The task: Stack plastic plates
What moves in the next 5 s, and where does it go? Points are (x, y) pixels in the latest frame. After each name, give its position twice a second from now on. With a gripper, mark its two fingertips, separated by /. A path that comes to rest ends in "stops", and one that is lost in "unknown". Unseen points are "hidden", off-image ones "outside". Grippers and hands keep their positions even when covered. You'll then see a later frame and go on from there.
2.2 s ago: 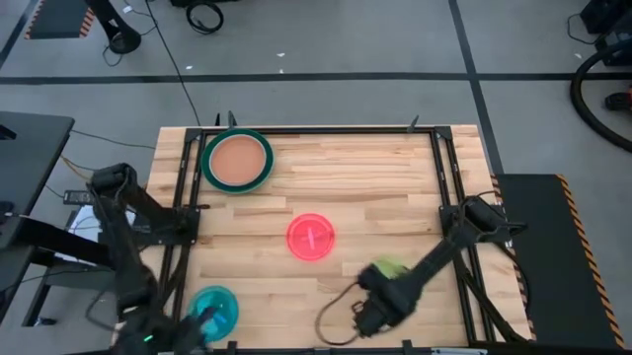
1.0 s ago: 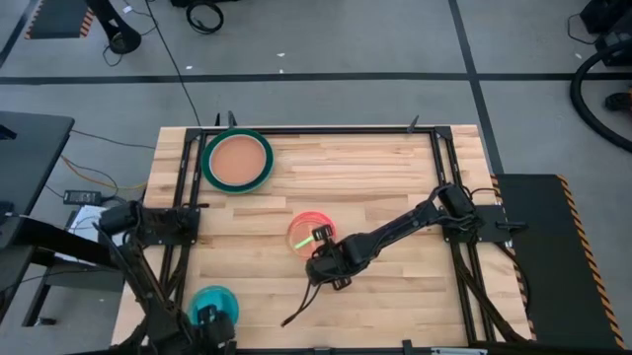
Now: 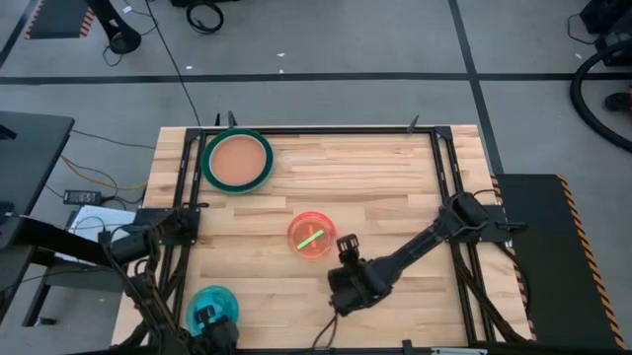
translucent blue plate: (212, 313) (212, 306) (212, 300) (211, 294) (247, 272) (301, 245) (311, 239) (311, 238) (312, 234) (313, 232) (308, 225)
robot's left gripper: (229, 332)/(232, 341) (221, 323)/(225, 331) (216, 319)/(220, 326) (226, 315)/(226, 316) (250, 295)/(250, 295) (298, 264)/(298, 264) (311, 256)/(311, 257) (303, 258)/(302, 266) (305, 251)/(305, 262) (311, 249)/(311, 259) (310, 247)/(310, 249)
robot's right gripper: (345, 264)/(342, 255) (360, 266)/(359, 255) (371, 264)/(372, 254) (380, 267)/(381, 257) (385, 268)/(387, 258) (387, 273)/(388, 263) (392, 282)/(394, 272) (392, 288)/(393, 277) (388, 287)/(390, 277) (386, 284)/(387, 273) (376, 274)/(376, 263)

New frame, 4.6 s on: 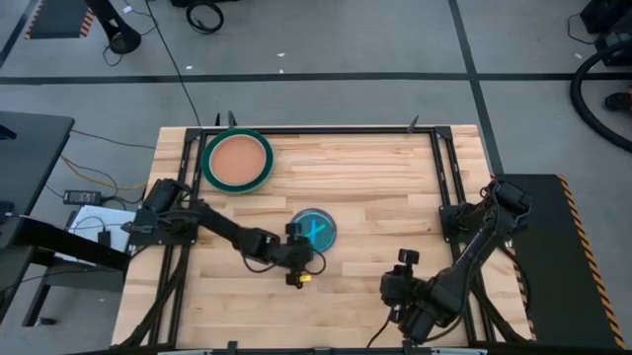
translucent green plate: (313, 233) (307, 225) (261, 167) (250, 163) (239, 160) stops
translucent pink plate: (313, 232) (307, 225) (262, 168) (250, 164) (239, 160) stops
translucent blue plate: (313, 232) (306, 224) (261, 166) (250, 163) (239, 160) stops
robot's left gripper: (311, 246)/(311, 257) (310, 246)/(310, 247) (275, 188)/(275, 188) (253, 161)/(253, 162) (253, 166)/(254, 167) (252, 171)/(260, 181) (267, 190)/(271, 200) (254, 197)/(254, 201) (235, 195)/(235, 196) (239, 202)/(239, 202) (244, 209)/(244, 210)
robot's right gripper: (385, 283)/(387, 273) (372, 269)/(372, 259) (368, 256)/(369, 245) (353, 246)/(355, 236) (327, 230)/(329, 218) (315, 205)/(316, 194) (342, 195)/(343, 184) (382, 182)/(383, 175) (412, 180)/(412, 180) (407, 186)/(407, 186) (393, 197)/(393, 197)

